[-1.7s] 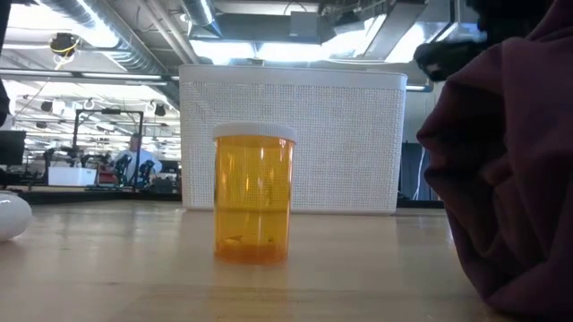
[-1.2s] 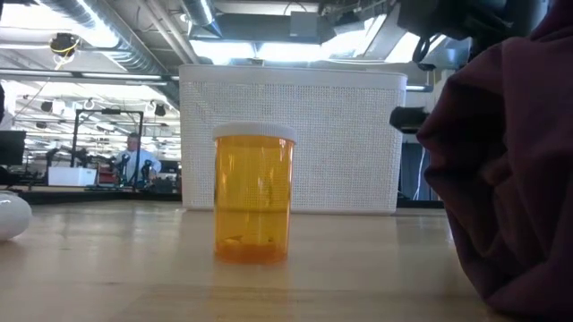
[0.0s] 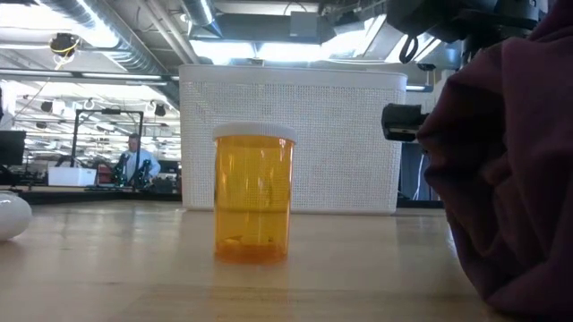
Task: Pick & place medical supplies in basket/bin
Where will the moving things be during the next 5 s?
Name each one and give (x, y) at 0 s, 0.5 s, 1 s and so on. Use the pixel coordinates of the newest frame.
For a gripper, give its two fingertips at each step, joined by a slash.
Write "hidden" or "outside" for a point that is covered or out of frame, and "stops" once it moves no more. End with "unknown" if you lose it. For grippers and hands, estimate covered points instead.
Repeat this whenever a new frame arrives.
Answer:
amber pill bottle: hidden (326, 20) hidden hidden hidden hidden hidden hidden hidden (275, 54) hidden
robot's left gripper: outside outside outside outside outside outside outside outside (278, 19)/(275, 11) (283, 77)/(283, 69) (286, 105)/(284, 96)
robot's right gripper: (508, 222)/(453, 213) (429, 136)/(386, 134) outside outside outside outside outside outside outside/(376, 1) outside outside

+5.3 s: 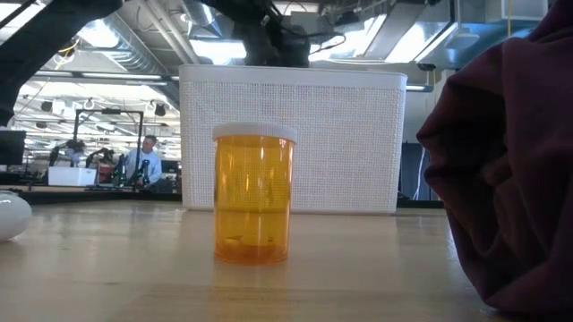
amber pill bottle with white cap: (253, 193) (253, 193) (253, 193) (253, 193) (253, 193) (253, 193) (253, 193) (253, 193) (253, 193) (249, 191) (247, 97)
robot's left gripper: (282, 126)/(279, 117) (281, 155)/(272, 147) (285, 179)/(275, 174) (276, 174)/(265, 168) (270, 79)/(264, 81) outside outside outside outside outside outside
robot's right gripper: outside outside/(437, 15) outside/(437, 15) outside/(437, 15) outside/(418, 7) outside outside/(286, 4) (270, 46)/(238, 84) (256, 110)/(233, 125) (247, 128)/(235, 137) (247, 63)/(241, 85)

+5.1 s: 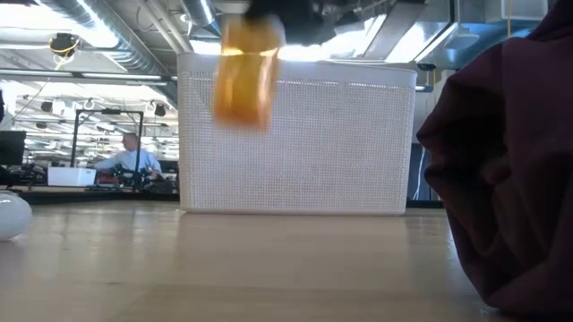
amber pill bottle with white cap: (247, 73) (268, 26) hidden hidden hidden hidden hidden hidden hidden hidden hidden
robot's right gripper: (244, 20)/(241, 51) outside (276, 26)/(275, 33) (265, 100)/(260, 99) (257, 129)/(249, 130) (272, 105)/(261, 112) (280, 121)/(268, 126) (264, 105)/(252, 111) (238, 90)/(227, 94) (233, 120)/(221, 123) (230, 128)/(219, 132)

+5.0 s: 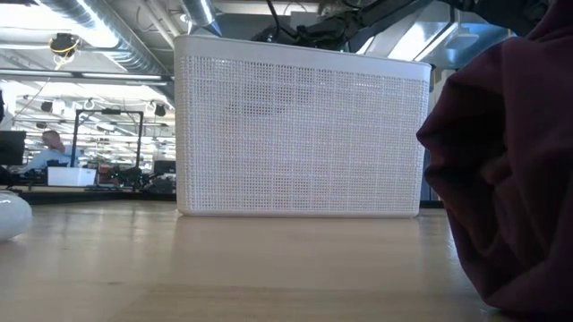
robot's left gripper: outside outside outside outside outside (59, 107)/outside outside outside outside outside (327, 52)/(330, 49)
robot's right gripper: (230, 128)/(219, 132) (246, 146)/(228, 152) (243, 68)/(232, 77) outside outside outside outside outside outside outside outside

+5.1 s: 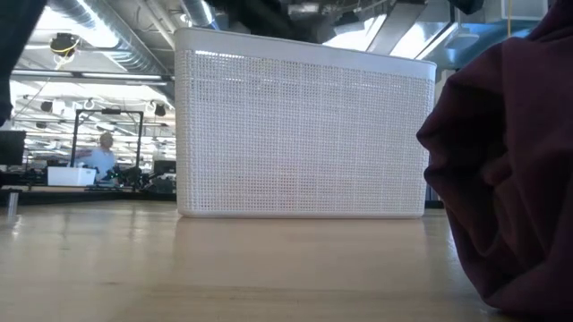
white packet with blue logos: hidden hidden hidden hidden hidden hidden hidden hidden hidden (13, 183) (86, 203)
robot's left gripper: (329, 78)/(331, 75) (340, 135)/(343, 133) (339, 137)/(346, 133) (342, 117)/(351, 111) outside outside outside outside outside outside outside
robot's right gripper: outside outside outside outside outside outside outside outside outside outside/(302, 62) (267, 41)/(300, 115)

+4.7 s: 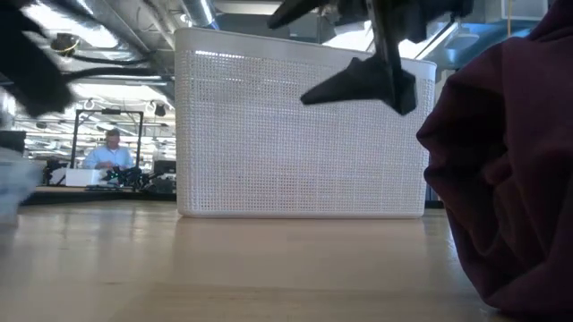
white packet with blue logos: (13, 183) (134, 216) (167, 202) (167, 202) (191, 203) (215, 203) (195, 203) (176, 204) (157, 204) (149, 209) (142, 214)
robot's left gripper: outside (59, 207)/(59, 207) (164, 49)/(164, 49) (56, 106)/(56, 106) (63, 206)/(63, 206) (89, 222)/(89, 222) (71, 239)/(71, 239) (51, 264)/(51, 264) (82, 259)/(82, 259) (94, 255)/(94, 255) (95, 255)/(95, 255)
robot's right gripper: (265, 16)/(299, 90) (277, 56)/(311, 130) (276, 72)/(312, 140) (274, 79)/(312, 149) (274, 131)/(319, 190) (222, 158)/(271, 225) (165, 133)/(215, 220) (182, 157)/(237, 239) (173, 129)/(223, 225) (201, 101)/(227, 217) (175, 21)/(195, 168)

